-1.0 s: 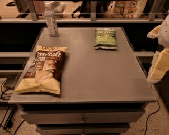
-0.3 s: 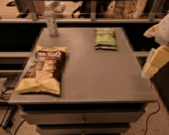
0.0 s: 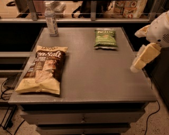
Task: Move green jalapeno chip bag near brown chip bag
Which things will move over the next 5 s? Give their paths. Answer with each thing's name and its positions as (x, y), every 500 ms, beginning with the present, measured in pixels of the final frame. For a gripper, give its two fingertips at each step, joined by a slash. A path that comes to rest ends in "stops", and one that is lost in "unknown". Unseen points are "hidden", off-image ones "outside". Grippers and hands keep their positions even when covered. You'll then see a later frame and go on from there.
green jalapeno chip bag: (106, 39) (106, 39) (106, 39) (106, 39) (106, 39) (106, 39) (105, 39) (105, 39) (104, 39) (101, 36) (98, 33)
robot gripper: (133, 69)/(136, 34) (118, 55)/(124, 27) (116, 54)/(124, 26) (111, 51)/(125, 27) (107, 48)/(124, 28) (104, 47)/(122, 29) (104, 47)/(119, 32) (105, 45)/(115, 35) (106, 42)/(109, 38) (102, 39)/(105, 34) (99, 35)/(101, 31)

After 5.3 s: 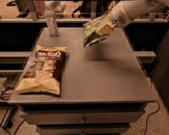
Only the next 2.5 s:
green jalapeno chip bag: (96, 31) (91, 36) (86, 43) (77, 51) (70, 57) (74, 63)
robot gripper: (97, 32)/(98, 29) (93, 37)/(94, 33) (87, 43)/(88, 39) (79, 52)/(80, 48) (71, 61)/(72, 56) (72, 70)/(75, 50)

